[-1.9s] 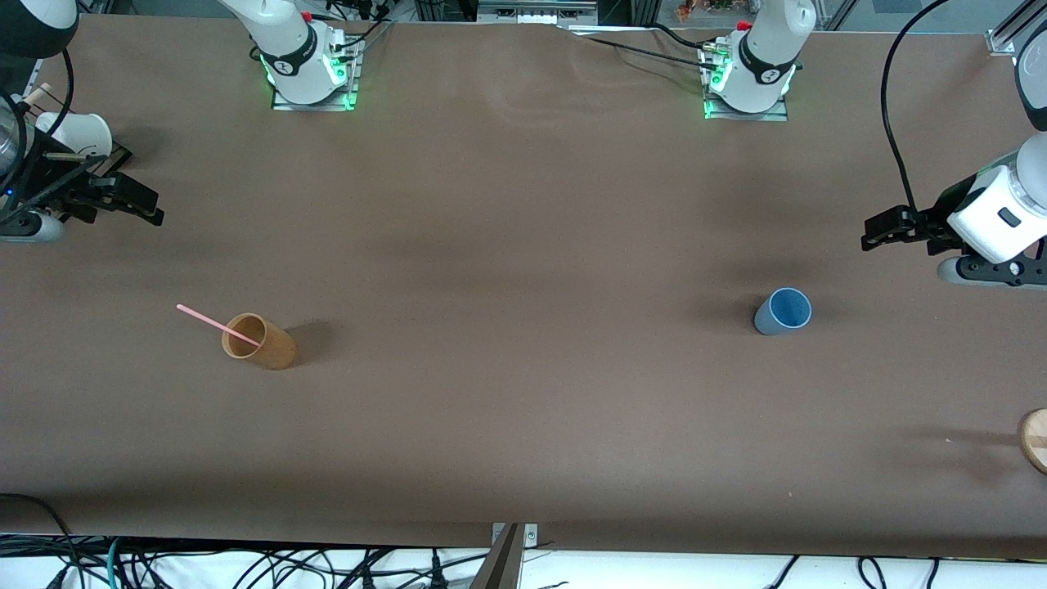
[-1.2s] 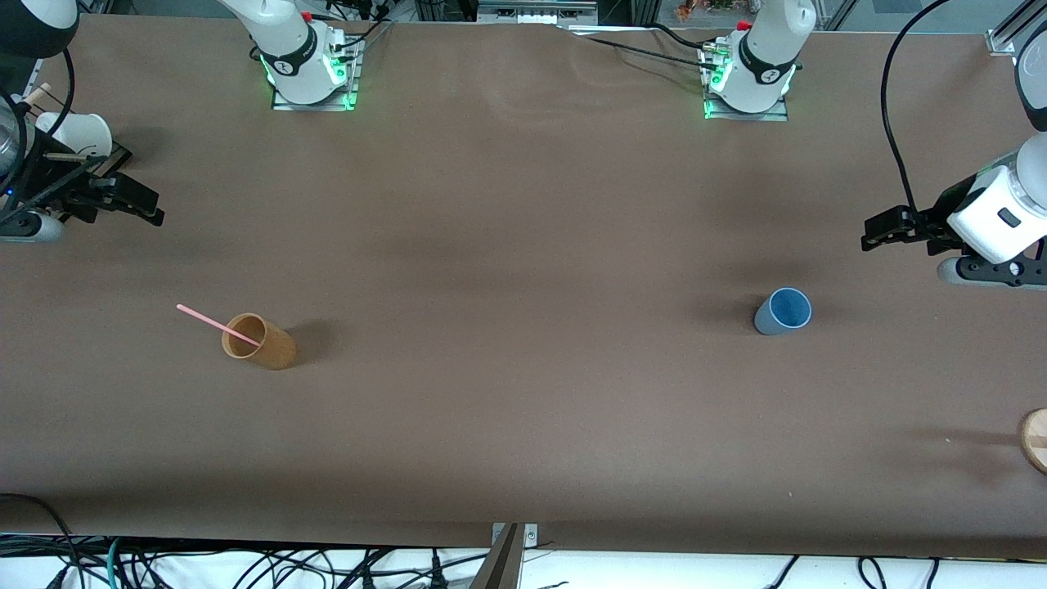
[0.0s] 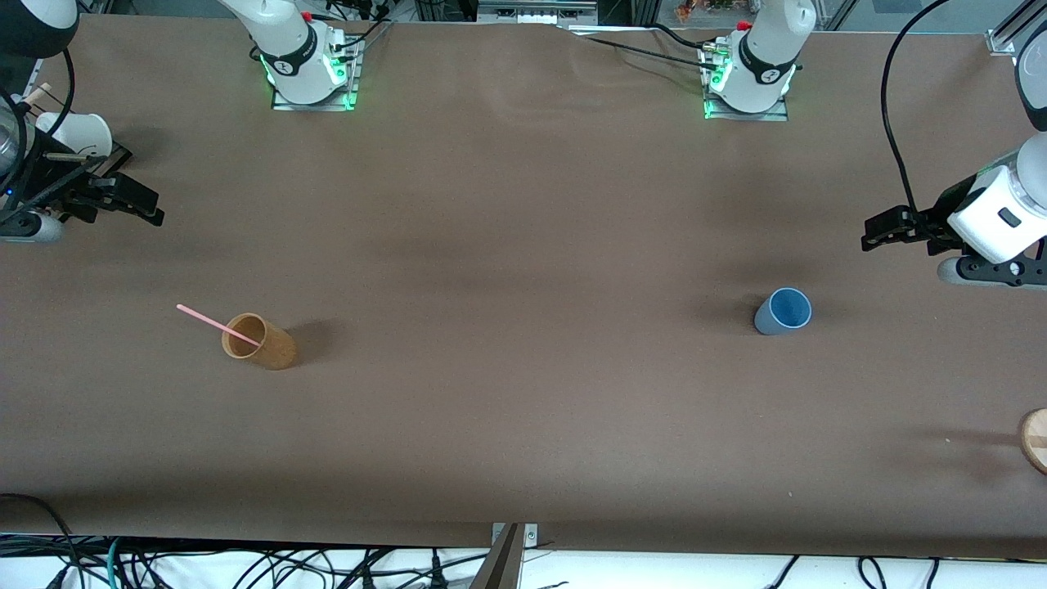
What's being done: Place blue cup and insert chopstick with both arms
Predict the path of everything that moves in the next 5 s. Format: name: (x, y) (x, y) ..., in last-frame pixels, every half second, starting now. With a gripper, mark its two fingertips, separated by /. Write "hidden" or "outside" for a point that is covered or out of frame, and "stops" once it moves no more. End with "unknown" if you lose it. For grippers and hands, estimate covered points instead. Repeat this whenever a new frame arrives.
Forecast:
robot's left gripper: (865, 244)/(926, 249) (865, 244)/(926, 249) (866, 246)/(927, 250) (876, 251)/(936, 254) (874, 253)/(934, 256) (855, 284)/(913, 286) (826, 316)/(878, 319) (805, 315)/(854, 318) (789, 305)/(836, 308) (783, 303)/(824, 305) (794, 305)/(803, 305)

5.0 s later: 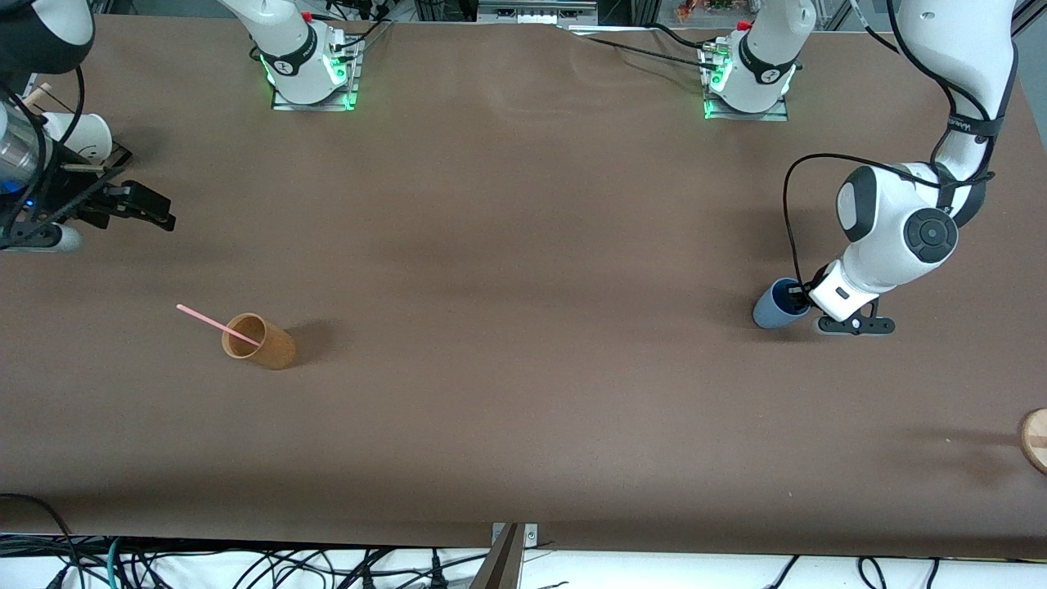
blue cup: (780, 304) (752, 304) (724, 303) (696, 303) (597, 296) (539, 296) (506, 291) stops
brown wooden cup: (259, 342) (259, 342) (259, 342) (259, 342) (259, 342) (259, 342) (259, 342) (243, 353) stops
robot's left gripper: (795, 305)/(802, 305) (800, 304)/(802, 304) (788, 311)/(791, 311) (719, 303)/(722, 304) (604, 293)/(607, 293) (554, 294)/(557, 294) (522, 288)/(524, 287) (515, 286)/(517, 286) (506, 290)/(524, 286) (493, 297)/(537, 287) (524, 312)/(571, 300)
robot's right gripper: (108, 223)/(169, 225) (137, 254)/(195, 255) (141, 297)/(194, 296) (159, 316)/(208, 313) (168, 319)/(214, 313) (188, 318)/(207, 316) (199, 315)/(209, 314) (205, 313)/(210, 313) (207, 312)/(212, 311) (199, 309)/(204, 308) (183, 304)/(188, 303)

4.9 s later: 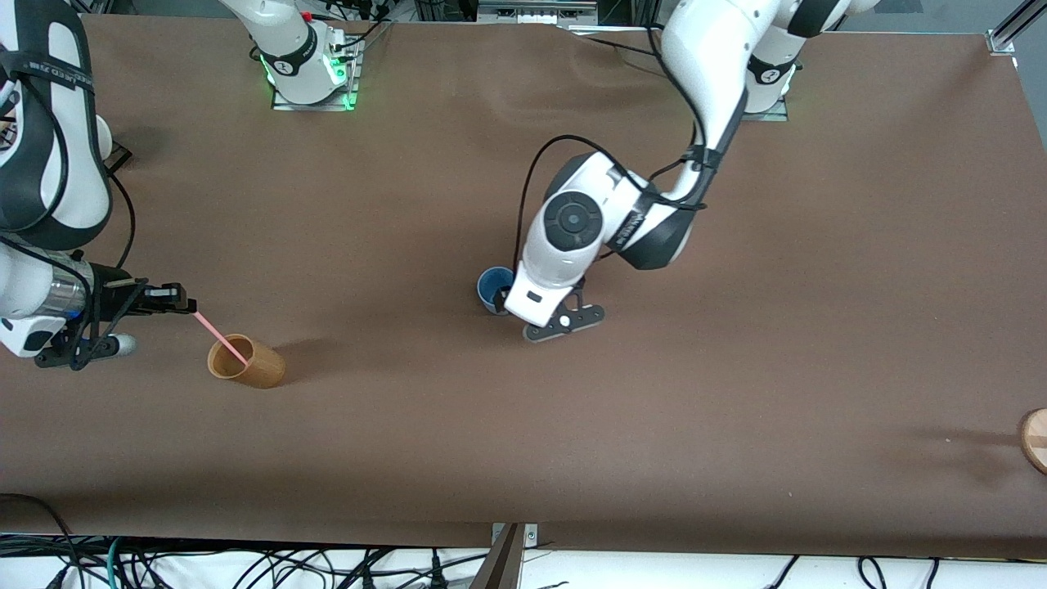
pink chopstick: (222, 339) (209, 325) (214, 312) (306, 290) (402, 263) (469, 260) (480, 265) (483, 267) stops
robot's left gripper: (509, 306)/(554, 294) (613, 314)/(666, 308) (753, 298)/(810, 302) (882, 271)/(945, 274) (913, 261)/(975, 261) (886, 212)/(947, 215) (868, 204)/(928, 208) stops
robot's right gripper: (188, 308)/(193, 307) (168, 294)/(173, 293) (170, 275)/(175, 274) (277, 256)/(282, 255) (378, 222)/(383, 221) (450, 223)/(456, 222) (463, 234)/(468, 233) (466, 236)/(471, 236) (469, 235)/(474, 234) (470, 238)/(475, 238) (470, 247)/(487, 247)

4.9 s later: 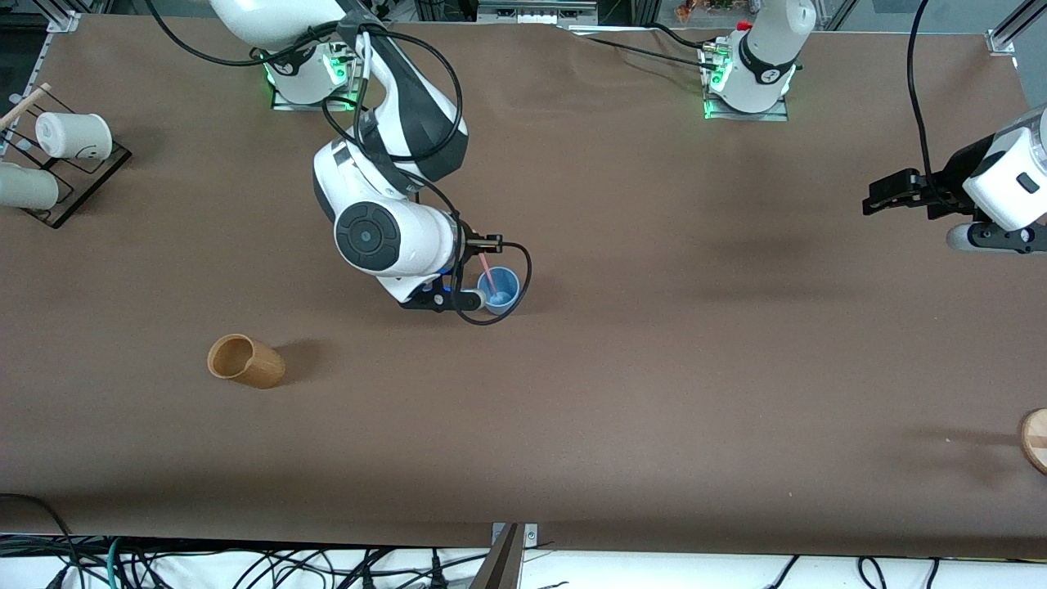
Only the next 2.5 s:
robot's right gripper: (471, 245)/(484, 245) (457, 251)/(504, 251) (407, 269)/(458, 271) (292, 294)/(344, 297) (227, 302)/(282, 305) (159, 236)/(218, 241)

